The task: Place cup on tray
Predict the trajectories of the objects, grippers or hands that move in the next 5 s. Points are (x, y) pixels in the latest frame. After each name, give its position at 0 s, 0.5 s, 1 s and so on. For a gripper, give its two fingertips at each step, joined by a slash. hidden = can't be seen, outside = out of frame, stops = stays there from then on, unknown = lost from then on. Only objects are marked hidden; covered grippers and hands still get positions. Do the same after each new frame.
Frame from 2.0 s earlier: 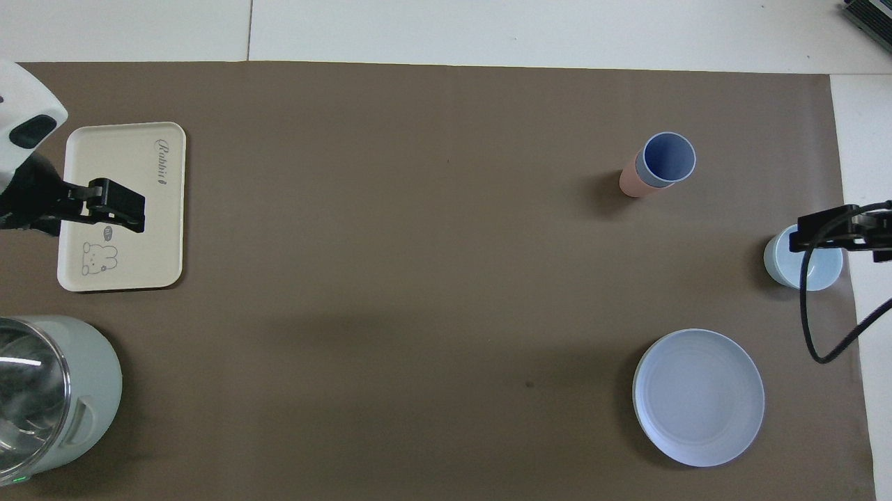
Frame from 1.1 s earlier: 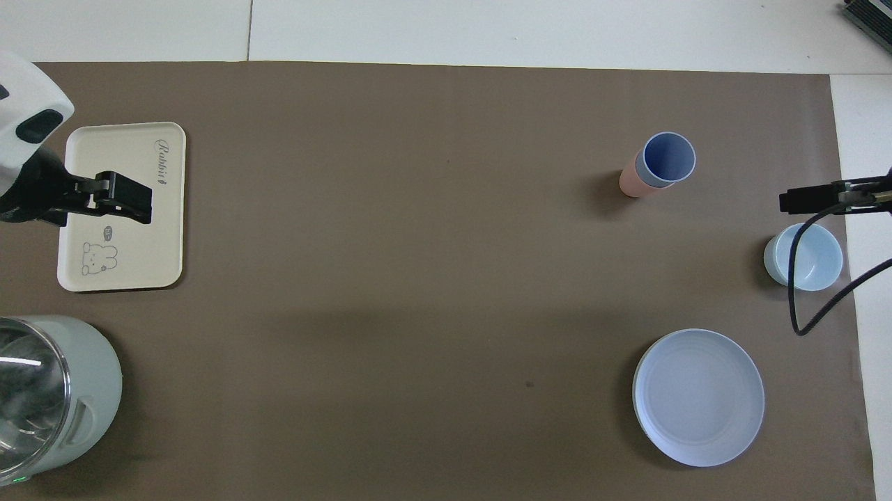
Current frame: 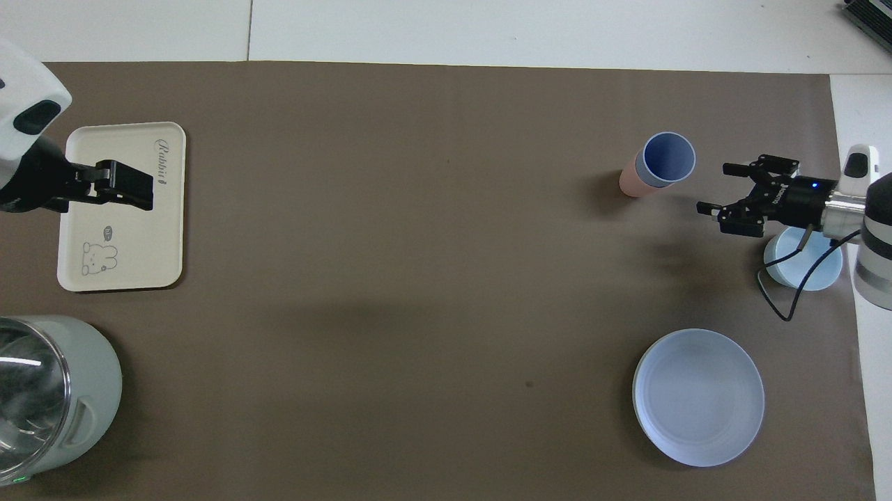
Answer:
blue cup: (661, 163) (661, 163) (661, 163) (661, 163) (660, 163) (652, 155) (599, 138) (537, 151) (499, 165) stops
pink cup: (652, 168) (652, 168) (652, 168) (652, 168) (652, 168) (644, 162) (598, 147) (545, 158) (512, 171) stops
robot's left gripper: (144, 200)/(65, 203) (143, 199)/(64, 202) (163, 203)/(84, 203) (182, 216)/(103, 214) (185, 216)/(107, 214) (193, 210)/(115, 211) (252, 162)/(189, 182) (364, 108)/(312, 146) (457, 115)/(406, 149) (477, 143)/(427, 169) (473, 169)/(456, 177)
robot's right gripper: (721, 167)/(697, 203) (685, 163)/(664, 204) (669, 152)/(647, 193) (665, 146)/(640, 186) (656, 145)/(633, 181) (649, 139)/(627, 173) (615, 119)/(591, 164) (545, 138)/(520, 189) (514, 150)/(491, 203) stops

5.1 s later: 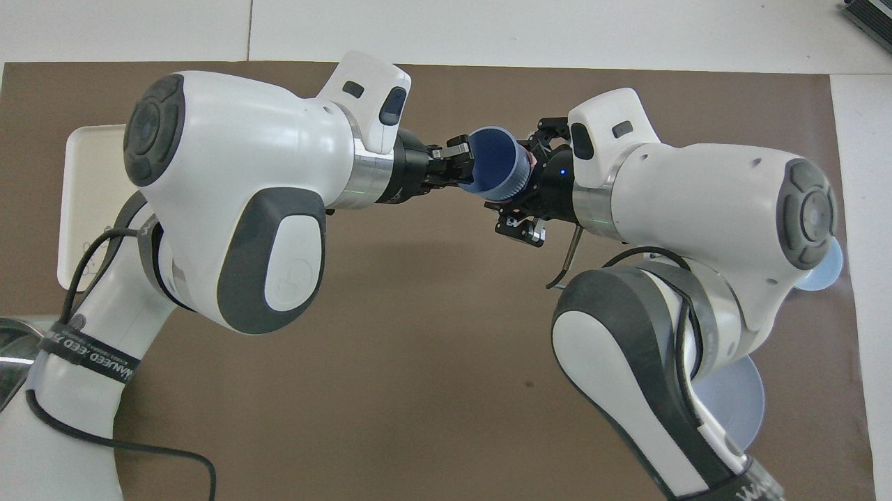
blue cup: (496, 164) (456, 145) (351, 98) (184, 110) (109, 146) (91, 159) (88, 166) stops
pink cup: (510, 170) (511, 170) (514, 170) (588, 124) (654, 123) (674, 142) (662, 157) (661, 165) stops
robot's left gripper: (468, 171)/(459, 175) (459, 162)/(456, 163) (318, 93)/(315, 95) (139, 101)/(136, 101) (64, 142)/(61, 143) (47, 153)/(44, 153) (55, 164)/(52, 165) (59, 156)/(38, 159) (78, 142)/(25, 151) (178, 144)/(114, 142) (138, 174)/(57, 169)
robot's right gripper: (514, 147)/(491, 201) (515, 145)/(492, 199) (517, 143)/(494, 197) (594, 98)/(560, 144) (663, 95)/(633, 129) (680, 120)/(655, 153) (669, 131)/(646, 163) (671, 139)/(644, 177) (688, 122)/(661, 164) (733, 106)/(699, 145) (745, 141)/(698, 167)

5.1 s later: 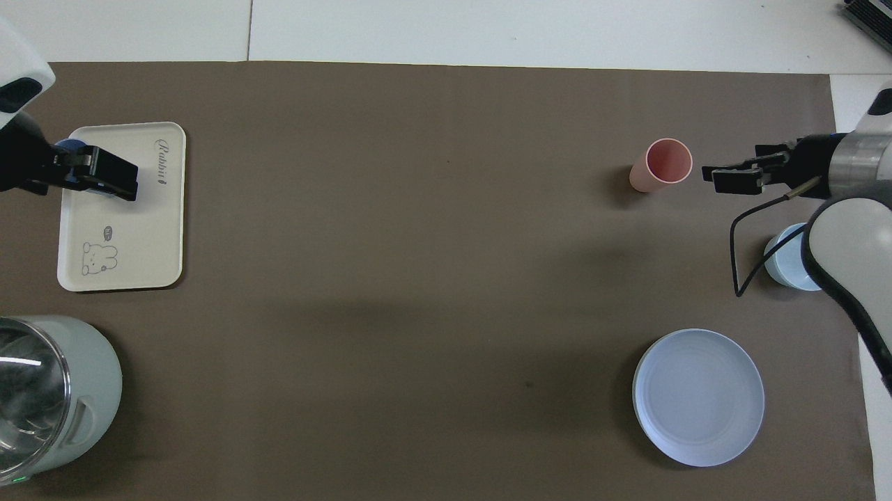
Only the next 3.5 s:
robot's left gripper: (129, 188)/(45, 183) (127, 216)/(43, 211) (134, 213)/(54, 210) (109, 213)/(30, 211) (118, 192)/(39, 188) (128, 203)/(53, 202) (106, 222)/(30, 219) (115, 217)/(37, 215)
robot's right gripper: (755, 148)/(705, 169) (822, 231)/(759, 217) (891, 246)/(812, 236) (891, 244)/(812, 238) outside/(826, 253) outside/(829, 259) outside/(829, 248) outside/(824, 248)

